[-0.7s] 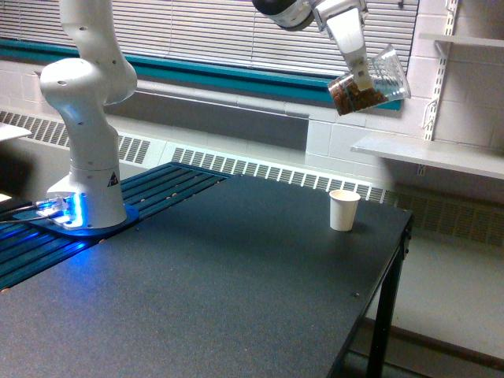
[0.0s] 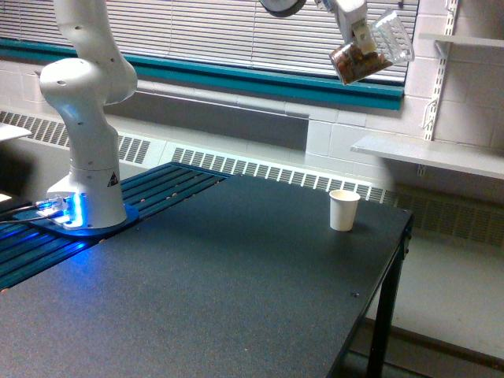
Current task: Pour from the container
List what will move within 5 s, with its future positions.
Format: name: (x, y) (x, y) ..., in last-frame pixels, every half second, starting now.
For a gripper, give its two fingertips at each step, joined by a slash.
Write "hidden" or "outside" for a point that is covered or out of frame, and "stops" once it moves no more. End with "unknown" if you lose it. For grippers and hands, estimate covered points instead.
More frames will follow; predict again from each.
clear plastic container: (373, 50) (373, 69) (372, 88) (369, 106) (357, 124) (344, 143) (335, 159) (328, 169) (326, 176) stops
brown nuts: (358, 65) (358, 81) (359, 98) (357, 115) (344, 132) (332, 149) (323, 164) (317, 174) (317, 182) (322, 185) (326, 188)
gripper: (371, 58)/(371, 59) (375, 71)/(374, 72) (377, 88)/(375, 88) (368, 110)/(367, 111) (355, 125)/(354, 126) (342, 145)/(340, 145) (333, 161)/(332, 161) (326, 172)/(324, 171) (324, 177)/(322, 177) (323, 182)/(321, 182) (325, 183)/(324, 182)

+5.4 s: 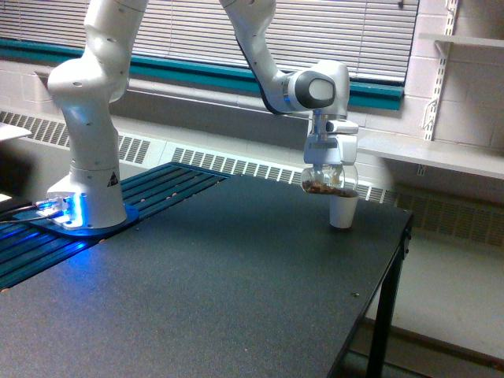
clear plastic container: (330, 180) (333, 180) (335, 176) (335, 175) (334, 173) (339, 169) (338, 170) (335, 170) (333, 167) (331, 163) (330, 158)
brown nuts: (329, 190) (331, 190) (335, 189) (336, 188) (338, 189) (345, 194) (348, 203) stops
gripper: (327, 182)/(326, 182) (330, 182)/(329, 182) (333, 179)/(331, 179) (332, 177)/(330, 177) (332, 177)/(330, 177) (337, 172)/(335, 172) (336, 172)/(334, 172) (332, 173)/(330, 173) (330, 171)/(328, 171) (329, 167)/(327, 167) (328, 162)/(326, 161)

